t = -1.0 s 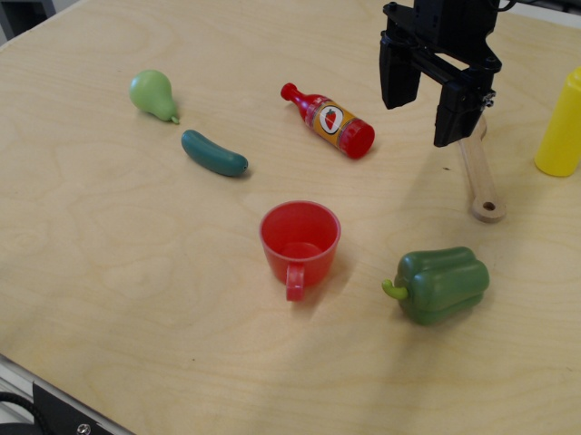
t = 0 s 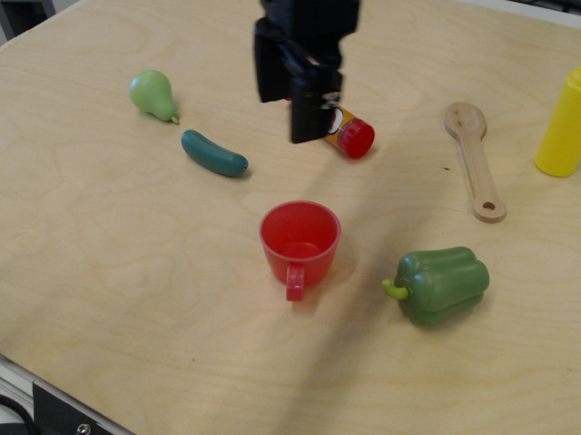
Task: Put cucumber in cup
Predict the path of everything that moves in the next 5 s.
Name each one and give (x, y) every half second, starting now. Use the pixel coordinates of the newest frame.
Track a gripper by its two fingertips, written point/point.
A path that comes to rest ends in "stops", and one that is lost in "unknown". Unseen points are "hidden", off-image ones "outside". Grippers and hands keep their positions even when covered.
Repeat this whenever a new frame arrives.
dark green toy cucumber: (214, 155) (214, 155) (214, 155) (214, 154) (218, 152) (212, 154) (233, 117) (255, 144) (275, 192) (283, 208) (288, 221)
black robot gripper: (309, 139)/(274, 98) (221, 140)/(227, 109) (179, 139)/(207, 108) (186, 166)/(211, 136) (193, 169)/(215, 146) (192, 169)/(210, 147) (215, 132)/(235, 110) (230, 156)/(257, 135) (245, 201)/(274, 182) (249, 214)/(282, 191) (251, 218)/(286, 192)

